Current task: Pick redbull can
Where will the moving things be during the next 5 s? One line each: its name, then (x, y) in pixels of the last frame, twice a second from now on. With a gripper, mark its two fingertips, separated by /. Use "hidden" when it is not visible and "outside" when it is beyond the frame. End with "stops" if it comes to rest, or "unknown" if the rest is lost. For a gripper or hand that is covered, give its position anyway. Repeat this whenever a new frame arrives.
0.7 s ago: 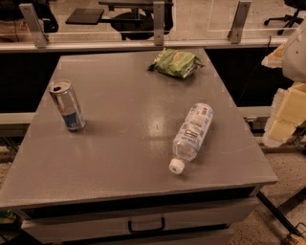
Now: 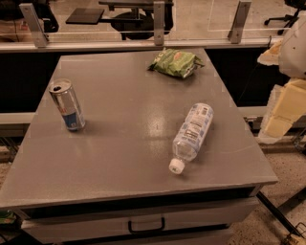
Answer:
robot gripper: (266, 140)/(259, 60) (238, 125)/(237, 52) (205, 113)/(210, 46) (172, 105)/(181, 43) (144, 106)/(155, 45) (119, 109)/(132, 50) (99, 115)/(113, 55) (79, 121)/(94, 60) (65, 124)/(79, 65) (57, 122)/(68, 72) (54, 111)/(60, 86)

